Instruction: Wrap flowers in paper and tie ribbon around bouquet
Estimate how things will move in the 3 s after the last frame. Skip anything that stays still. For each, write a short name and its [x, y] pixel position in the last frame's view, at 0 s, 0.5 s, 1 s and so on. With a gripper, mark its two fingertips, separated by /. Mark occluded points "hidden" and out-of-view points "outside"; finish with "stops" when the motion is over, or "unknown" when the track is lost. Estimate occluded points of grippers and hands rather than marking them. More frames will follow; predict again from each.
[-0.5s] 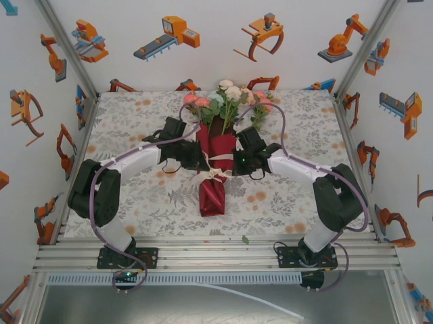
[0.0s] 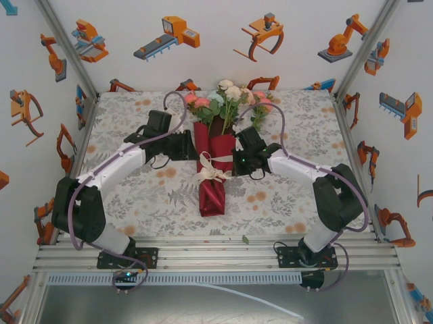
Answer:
cream ribbon: [213, 169] [213, 169] [212, 170] [209, 174] [207, 178] stops
robot's left gripper: [191, 147]/[198, 146] [201, 146]/[207, 145] [184, 146]/[184, 146] [163, 159]/[163, 159] [153, 164]/[153, 164] [110, 154]/[132, 144] [117, 160]/[139, 156]
robot's right gripper: [233, 164]/[233, 164] [232, 163]/[232, 163] [247, 162]/[247, 162] [259, 171]/[259, 171] [261, 173]/[261, 173] [292, 142]/[316, 150] [299, 155]/[321, 160]

